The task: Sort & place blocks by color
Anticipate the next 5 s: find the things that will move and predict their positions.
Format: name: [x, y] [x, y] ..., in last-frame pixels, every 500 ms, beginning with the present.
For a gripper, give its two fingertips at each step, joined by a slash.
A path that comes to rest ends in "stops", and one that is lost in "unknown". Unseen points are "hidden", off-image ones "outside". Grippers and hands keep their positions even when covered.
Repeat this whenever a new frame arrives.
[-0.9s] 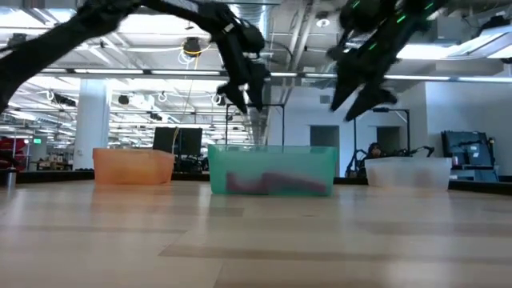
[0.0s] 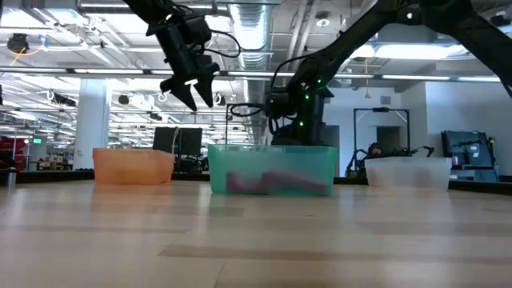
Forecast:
robot's left gripper: [195, 110]/[210, 107] [204, 105]/[219, 101] [206, 106]/[220, 100] [214, 103]/[228, 96] [222, 98]/[236, 89] [245, 75]/[255, 60] [227, 28]/[235, 10] [196, 32]/[201, 8] [174, 36]/[174, 16] [146, 40]/[146, 40] [143, 56]/[143, 56]
robot's right gripper: [298, 184]/[312, 184] [299, 186]/[309, 185] [322, 133]/[331, 133] [399, 133]/[410, 130] [396, 150]/[414, 146] [335, 97]/[350, 106] [305, 36]/[311, 54] [333, 15]/[332, 39] [350, 14]/[346, 39] [376, 33]/[374, 39] [395, 55]/[394, 56]

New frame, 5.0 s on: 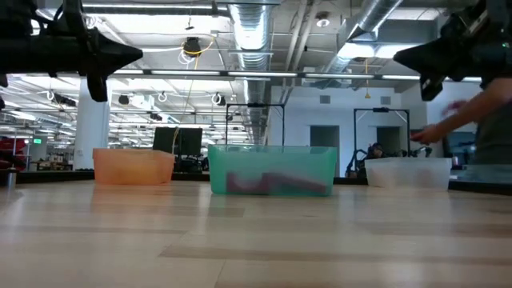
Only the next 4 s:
robot's left gripper: [143, 56]/[143, 56] [144, 75]/[144, 75] [142, 77]/[142, 77] [143, 78]/[143, 78] [144, 83]/[144, 83] stops
robot's right gripper: [395, 55]/[394, 56] [400, 73]/[400, 73] [399, 84]/[399, 85] stops

